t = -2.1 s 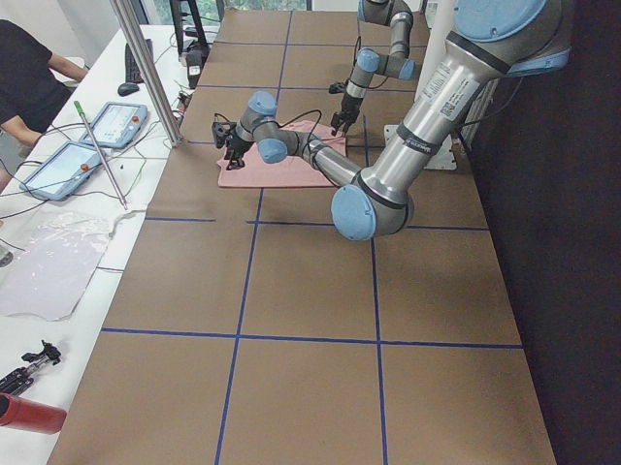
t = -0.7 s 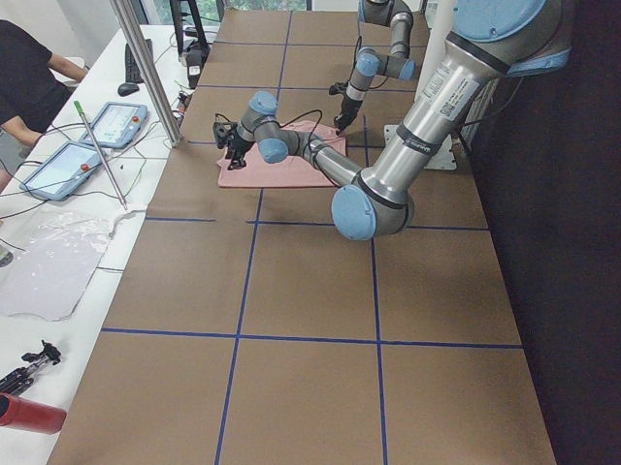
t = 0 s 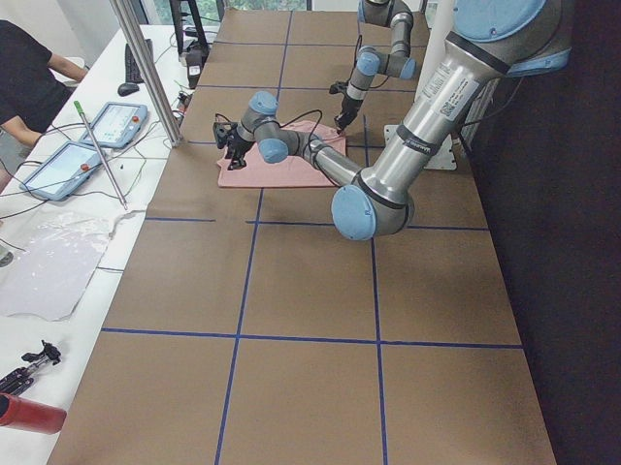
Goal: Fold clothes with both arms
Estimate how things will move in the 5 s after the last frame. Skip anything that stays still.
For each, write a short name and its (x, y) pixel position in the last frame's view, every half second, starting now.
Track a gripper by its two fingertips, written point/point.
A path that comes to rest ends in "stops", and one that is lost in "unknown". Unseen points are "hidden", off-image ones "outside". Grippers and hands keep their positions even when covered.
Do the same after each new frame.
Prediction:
robot's left gripper: (230, 170)/(228, 160) (231, 170)/(228, 160) (231, 170)/(229, 160) (232, 170)/(229, 160) (232, 169)/(229, 159) (232, 167)/(229, 156) (233, 166)/(229, 156) (233, 166)/(230, 156) (233, 166)/(230, 156) (238, 165)/(235, 154) (288, 164)/(283, 154)

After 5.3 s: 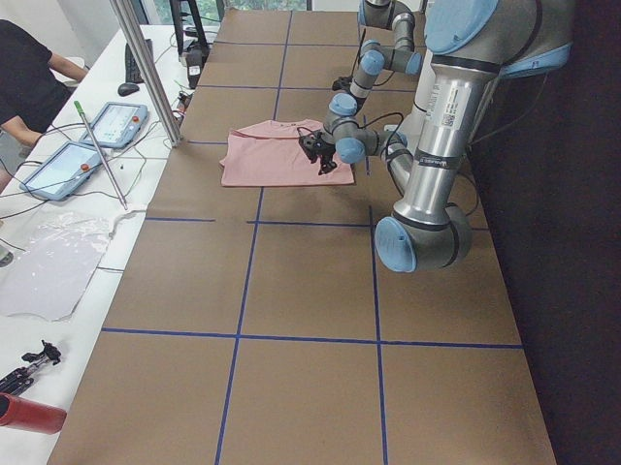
robot's left gripper: (320, 174)/(313, 164) (345, 180)/(337, 170) (355, 183)/(347, 174) (355, 184)/(349, 178) (352, 181)/(352, 181) (357, 161)/(357, 161) (348, 140)/(348, 139) (302, 143)/(302, 143) (270, 159)/(270, 159) (256, 167)/(256, 167) (232, 181)/(231, 177)
robot's right gripper: (341, 130)/(341, 130) (341, 130)/(341, 130) (341, 130)/(341, 130) (341, 130)/(341, 130) (341, 129)/(341, 129) (347, 120)/(347, 120) (345, 104)/(345, 104) (304, 105)/(304, 105) (270, 115)/(270, 115) (259, 118)/(259, 118) (243, 122)/(248, 120)

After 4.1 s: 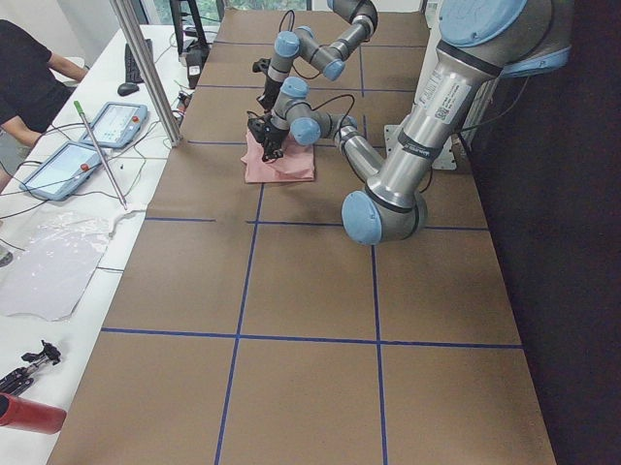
robot's left gripper: (264, 161)/(264, 161) (254, 169)/(254, 169) (227, 185)/(224, 176) (220, 196)/(219, 184) (206, 233)/(212, 219) (197, 281)/(210, 262) (242, 313)/(254, 286) (278, 342)/(287, 306) (293, 360)/(299, 323) (291, 352)/(297, 316) (289, 339)/(296, 304)
robot's right gripper: (267, 116)/(267, 116) (258, 119)/(258, 119) (238, 120)/(245, 117) (233, 96)/(243, 88) (242, 53)/(246, 44) (260, 19)/(260, 9) (282, 18)/(282, 10) (286, 19)/(286, 11) (291, 20)/(290, 12) stops

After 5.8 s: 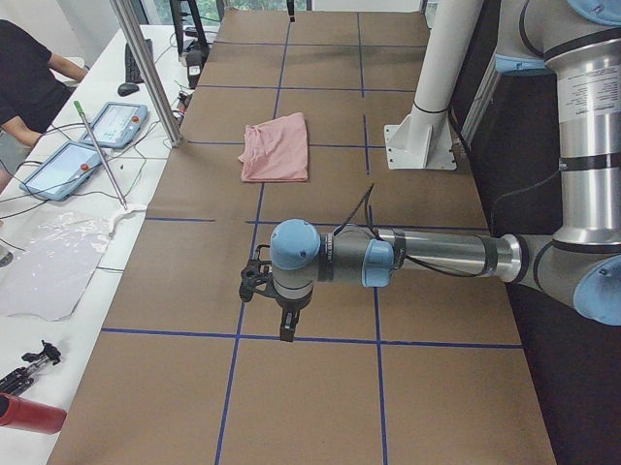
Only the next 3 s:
robot's left gripper: (289, 333)/(297, 298) (289, 332)/(297, 296) (289, 331)/(297, 296) (289, 331)/(298, 297) (299, 324)/(305, 290) (300, 326)/(306, 292) (302, 330)/(305, 294)

